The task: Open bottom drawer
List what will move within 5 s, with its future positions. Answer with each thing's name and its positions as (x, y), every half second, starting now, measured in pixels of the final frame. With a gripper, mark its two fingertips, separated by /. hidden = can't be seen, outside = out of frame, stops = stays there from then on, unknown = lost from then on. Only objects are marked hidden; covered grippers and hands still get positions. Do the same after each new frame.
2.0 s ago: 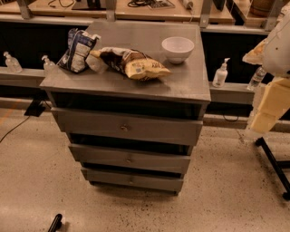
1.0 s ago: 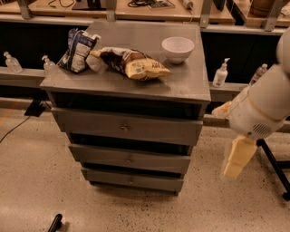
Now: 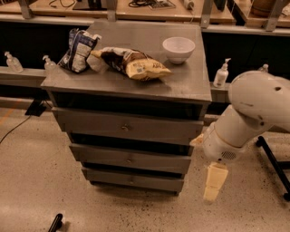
robot gripper with yellow fingers: (190, 144)/(208, 203) (173, 171)/(188, 225) (159, 185)/(174, 230) (146, 190)/(163, 230) (134, 196)/(152, 230) (127, 197)/(141, 230) (124, 195)/(137, 230) (123, 182)/(127, 227) (131, 169)/(125, 214) (131, 173)/(124, 219) (132, 175)/(126, 219)

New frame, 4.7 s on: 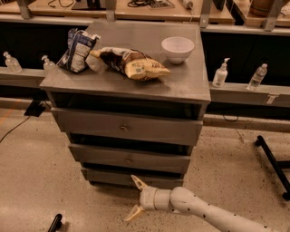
robot gripper with yellow fingers: (131, 175)/(124, 221) (132, 175)/(127, 219) (133, 175)/(130, 217) (137, 171)/(134, 211) (136, 173)/(134, 213) (136, 175)/(135, 214) (141, 177)/(139, 215) (139, 177)/(140, 217) (138, 176)/(139, 215) (140, 172)/(138, 210) (142, 170)/(137, 206)

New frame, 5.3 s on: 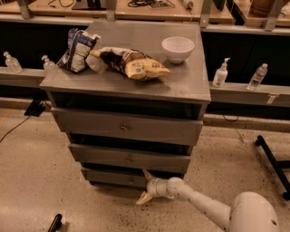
robot gripper with yellow fingers: (143, 169)/(136, 204) (144, 169)/(136, 203) (144, 169)/(135, 202) (143, 169)/(136, 202) (142, 169)/(136, 203) (140, 171)/(135, 200) (138, 171)/(135, 192) (137, 173)/(134, 195) (135, 175)/(133, 198) (135, 178)/(132, 202) (134, 180)/(132, 206)

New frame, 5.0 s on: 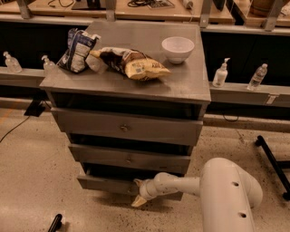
grey wooden drawer with knob: (130, 184) (130, 185) (130, 185) (130, 185) (130, 185) (130, 185) (130, 185) (130, 186) (130, 187) (130, 189) (130, 190)
robot gripper with yellow fingers: (134, 180)/(132, 206) (132, 186)/(132, 215) (128, 196)/(135, 230) (130, 189)/(135, 230) (132, 185)/(136, 226) (134, 180)/(136, 219) (135, 177)/(134, 211) (136, 181)/(134, 205) (136, 185)/(134, 209) (135, 190)/(134, 219) (132, 193)/(134, 225)

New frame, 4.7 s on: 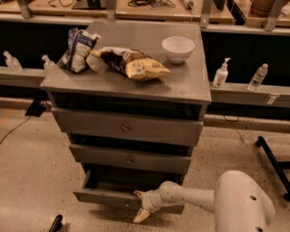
robot gripper with yellow fingers: (134, 192)/(134, 222) (131, 193)/(134, 226) (127, 195)/(134, 230) (124, 194)/(131, 230) (124, 187)/(125, 217) (126, 188)/(127, 197) (128, 189)/(128, 191) (127, 190)/(128, 192) stops

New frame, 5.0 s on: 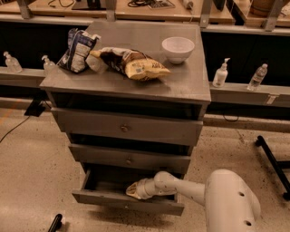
robot gripper with yellow fingers: (126, 191)/(126, 193) (126, 191)/(126, 193) (126, 191)/(126, 193) (127, 191)/(127, 193) (128, 191)/(128, 193) (132, 189)/(132, 191) (134, 187)/(134, 189) (131, 187)/(131, 190) (132, 188)/(132, 191) (133, 191)/(133, 193) (133, 193)/(133, 195)

